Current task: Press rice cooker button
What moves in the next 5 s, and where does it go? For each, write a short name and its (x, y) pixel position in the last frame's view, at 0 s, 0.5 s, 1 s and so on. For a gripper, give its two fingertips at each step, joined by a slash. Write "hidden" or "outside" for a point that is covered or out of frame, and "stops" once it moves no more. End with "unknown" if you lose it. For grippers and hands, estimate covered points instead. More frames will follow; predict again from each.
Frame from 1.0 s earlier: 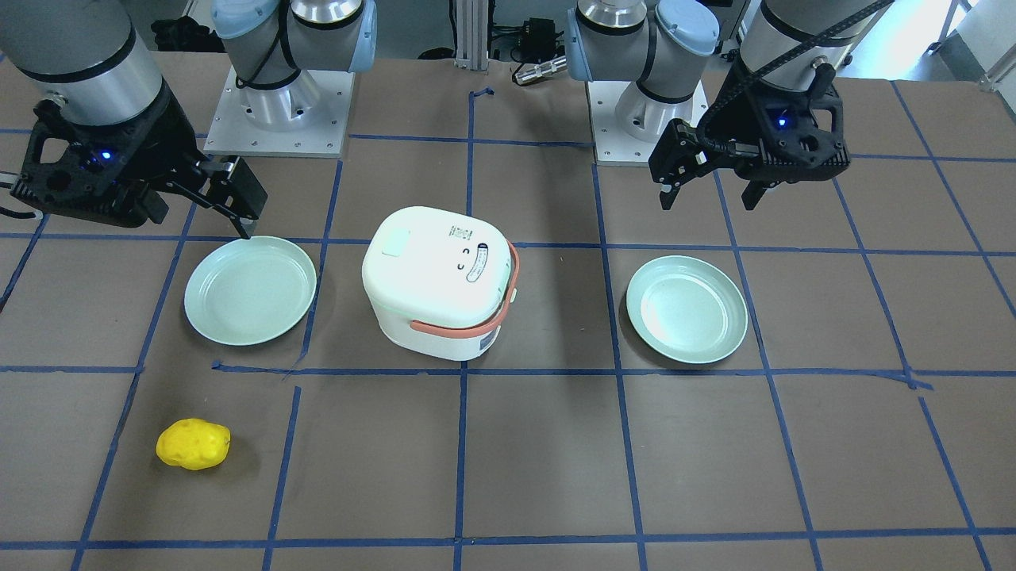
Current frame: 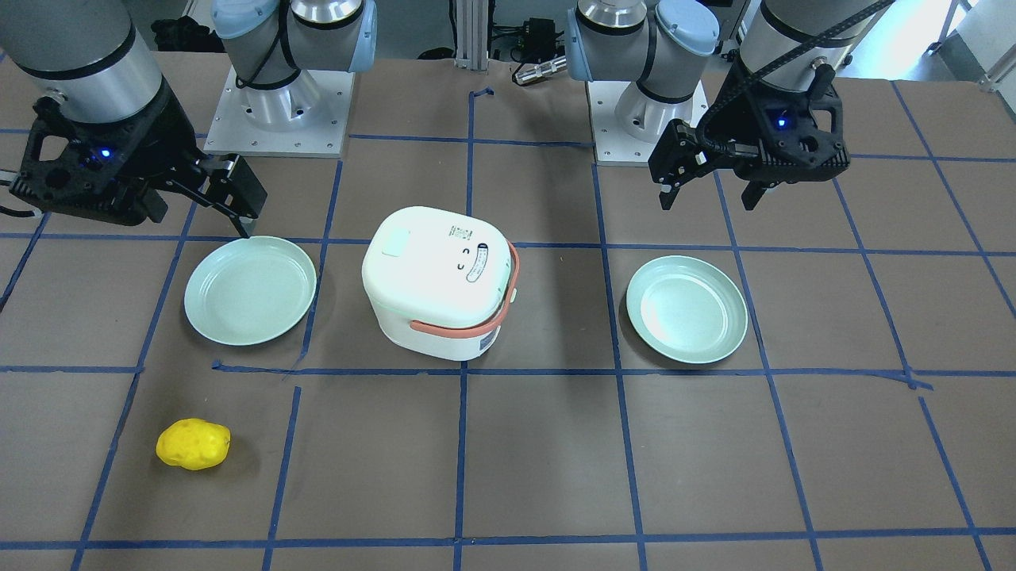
white rice cooker lid: (438, 263) (438, 263) (438, 263) (438, 263) (438, 263) (438, 263) (443, 261) (461, 252) (479, 243) (492, 236) (492, 236)
robot's right gripper: (245, 231)/(164, 215) (243, 225)/(161, 209) (286, 218)/(240, 212) (340, 219)/(340, 219) (374, 234)/(374, 234) (389, 245)/(389, 245) (392, 247)/(391, 247) (388, 252)/(386, 252) (362, 241)/(291, 236) (261, 241)/(174, 230) (213, 246)/(125, 233)

